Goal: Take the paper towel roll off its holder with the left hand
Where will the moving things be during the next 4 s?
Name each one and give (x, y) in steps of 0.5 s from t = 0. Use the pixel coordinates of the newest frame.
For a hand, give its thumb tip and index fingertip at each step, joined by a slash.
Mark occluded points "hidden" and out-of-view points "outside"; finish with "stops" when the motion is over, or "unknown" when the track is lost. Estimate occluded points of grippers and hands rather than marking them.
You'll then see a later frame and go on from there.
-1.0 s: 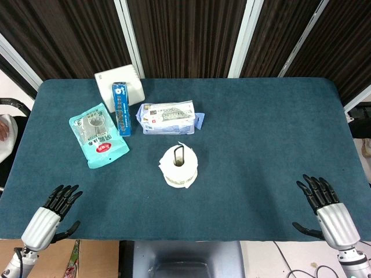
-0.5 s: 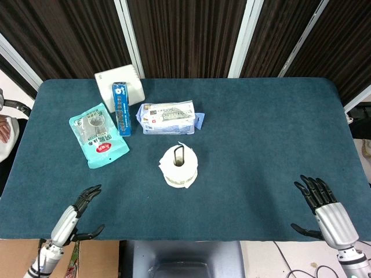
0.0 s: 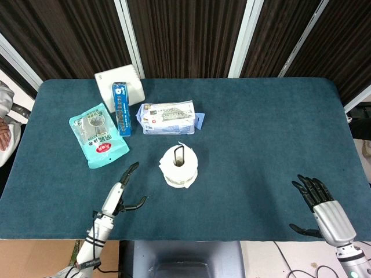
white paper towel roll: (179, 166) (179, 166) (182, 166) (179, 161) (177, 146) (163, 123) (126, 145) (125, 171) (126, 178)
left robot hand: (146, 197)/(139, 164) (170, 192)/(163, 160) (182, 182)/(173, 151) (179, 172)/(172, 148) (176, 161)/(168, 133) (161, 147)/(151, 110) (124, 163)/(116, 133) (124, 186)/(119, 158) (122, 190)/(114, 160)
right robot hand: (289, 225)/(292, 181) (290, 221)/(294, 177) (307, 214)/(317, 169) (308, 214)/(319, 169) (307, 218)/(316, 172) (304, 223)/(310, 178) (302, 224)/(307, 180) (299, 226)/(302, 182) (298, 228)/(299, 184)

